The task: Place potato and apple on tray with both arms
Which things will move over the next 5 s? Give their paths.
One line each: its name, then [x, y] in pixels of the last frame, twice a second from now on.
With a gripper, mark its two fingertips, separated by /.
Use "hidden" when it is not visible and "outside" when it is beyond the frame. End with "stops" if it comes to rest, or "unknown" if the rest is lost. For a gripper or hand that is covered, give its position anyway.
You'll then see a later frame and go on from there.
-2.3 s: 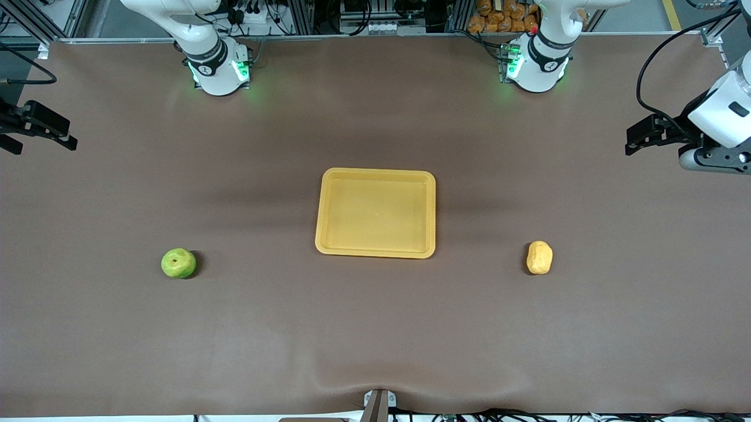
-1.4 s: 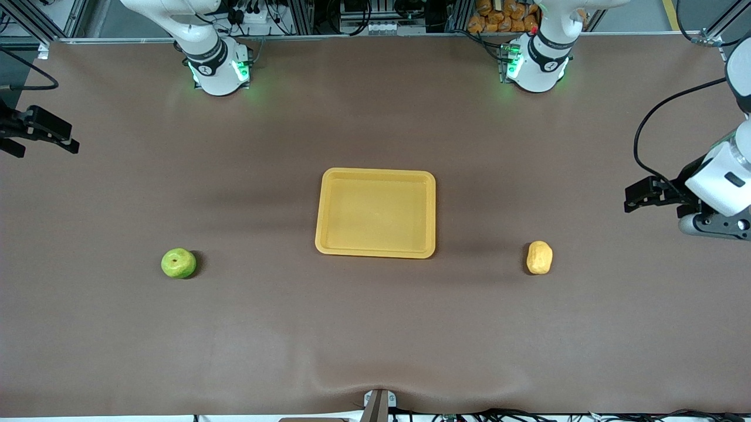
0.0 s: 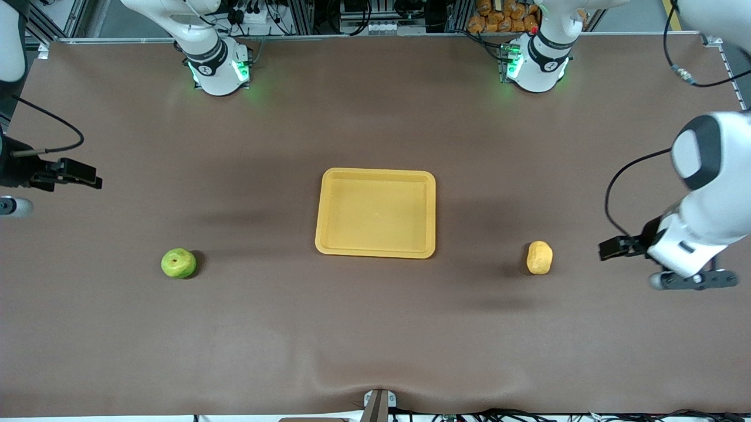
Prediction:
yellow potato: [539, 258] [539, 258] [539, 258] [539, 258] [539, 258] [538, 259] [540, 264] [545, 268] [550, 264] [551, 246] [538, 226]
robot's left gripper: [606, 260]/[649, 258] [568, 268]/[606, 267] [551, 263]/[585, 262] [535, 251]/[567, 250] [531, 250]/[563, 250] [525, 260]/[552, 259] [531, 267]/[550, 266] [537, 272]/[556, 270] [545, 269]/[564, 264] [551, 253]/[571, 245] [539, 232]/[558, 223]
robot's right gripper: [56, 187]/[100, 184] [73, 211]/[115, 208] [88, 230]/[126, 229] [107, 244]/[142, 243] [128, 258]/[160, 257] [145, 267]/[175, 267] [156, 266]/[186, 267] [165, 263]/[192, 265] stops

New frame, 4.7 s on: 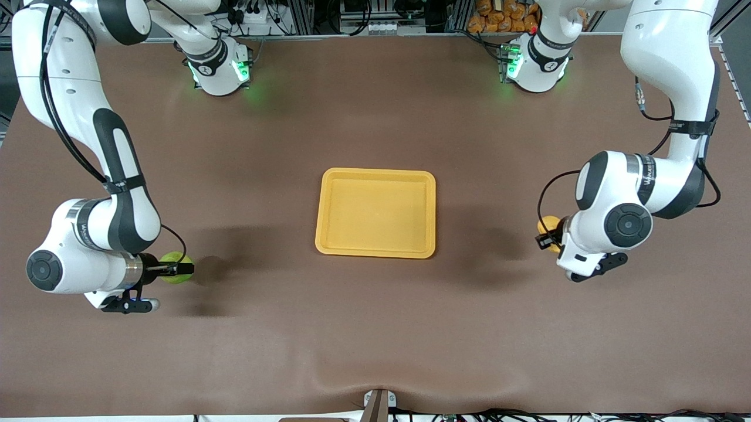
green apple: [176, 268] [190, 266] [220, 263] [228, 262] [241, 258] [253, 253] [265, 248] [265, 247] [272, 243] [299, 230] [322, 219]
yellow potato: [550, 233] [527, 219] [492, 207] hidden hidden hidden hidden hidden hidden [418, 218] [418, 218]
robot's left gripper: [546, 239]/[566, 231] [524, 225]/[542, 216] [487, 214]/[505, 205] [453, 208]/[473, 202] [413, 214]/[432, 212] [407, 220]/[425, 217] [408, 221]/[425, 218] [401, 221]/[430, 217] [413, 231]/[446, 223] [479, 248]/[517, 236] [552, 242]/[593, 234]
robot's right gripper: [163, 269]/[191, 269] [176, 267]/[205, 268] [208, 261]/[237, 266] [216, 261]/[245, 266] [225, 257]/[254, 263] [241, 250]/[271, 257] [250, 246]/[280, 254] [250, 244]/[280, 251] [255, 242]/[284, 250] [286, 227]/[317, 234] [308, 216]/[338, 222]

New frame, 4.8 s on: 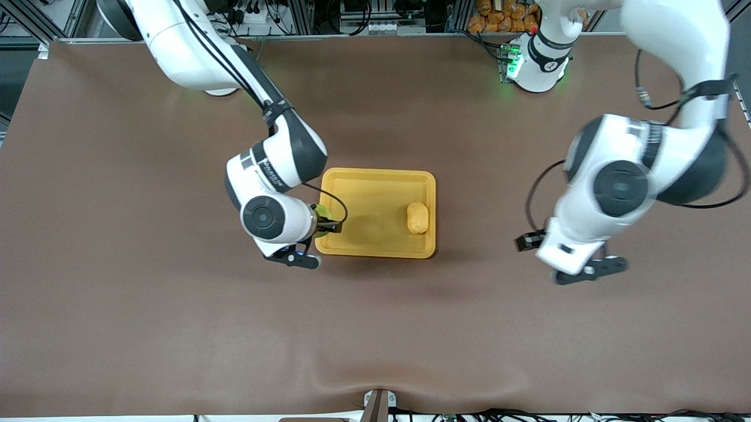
green apple: [318, 220] [329, 216] hidden hidden hidden hidden hidden [337, 209] stops
robot's left gripper: [530, 248]/[571, 238] [566, 225]/[607, 217] [599, 212]/[644, 205] [602, 202]/[648, 195] [616, 168]/[663, 167] [619, 160]/[668, 161] [615, 144]/[665, 147] [618, 155]/[668, 158] stops
robot's right gripper: [302, 219]/[332, 225] [314, 216]/[342, 221] [321, 213]/[349, 218] [325, 207]/[353, 212] [325, 206]/[352, 212] [326, 205]/[355, 212] [326, 209]/[356, 217] [309, 213]/[341, 222] [273, 223]/[307, 236] [229, 231]/[261, 250] [163, 235]/[194, 257]

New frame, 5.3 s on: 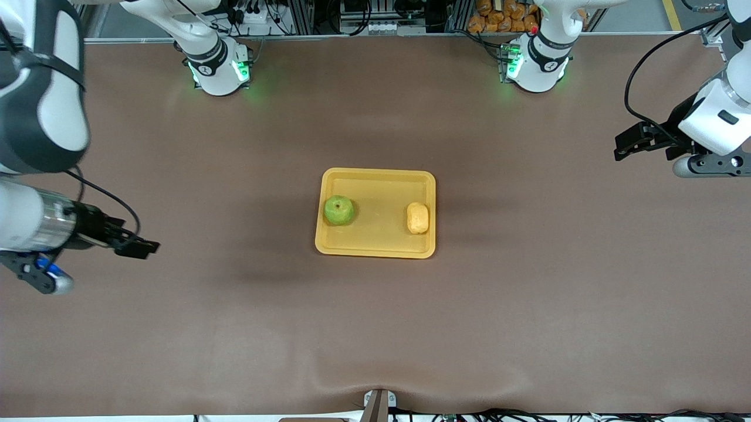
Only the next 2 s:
robot's right gripper: [126, 226]/[158, 247] [58, 205]/[100, 216] [38, 165]/[85, 172] [44, 145]/[90, 148] [39, 143]/[88, 141]

